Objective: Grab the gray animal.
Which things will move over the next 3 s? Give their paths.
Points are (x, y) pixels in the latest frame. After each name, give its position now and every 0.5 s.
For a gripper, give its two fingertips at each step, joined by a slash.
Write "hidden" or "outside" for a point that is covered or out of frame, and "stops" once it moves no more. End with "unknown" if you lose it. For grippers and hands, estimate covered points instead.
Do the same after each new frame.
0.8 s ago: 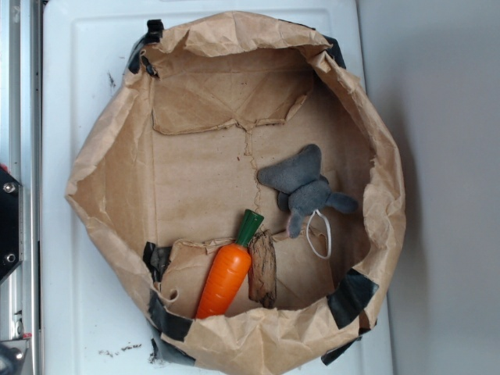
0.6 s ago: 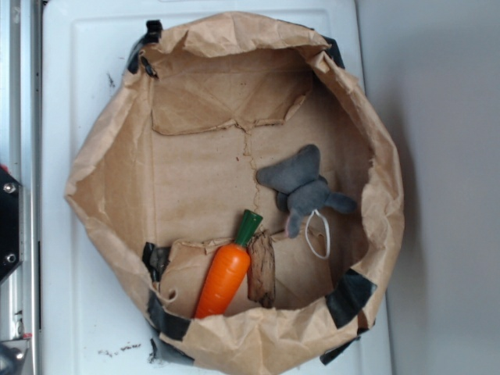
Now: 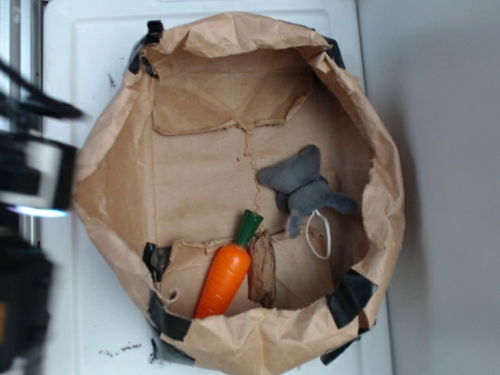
black robot gripper: (27, 133)/(27, 211) (219, 146)/(219, 227) (263, 151)/(263, 228) (269, 135)/(269, 200) (296, 145)/(290, 207) (318, 162)/(314, 217) (324, 170)/(322, 209)

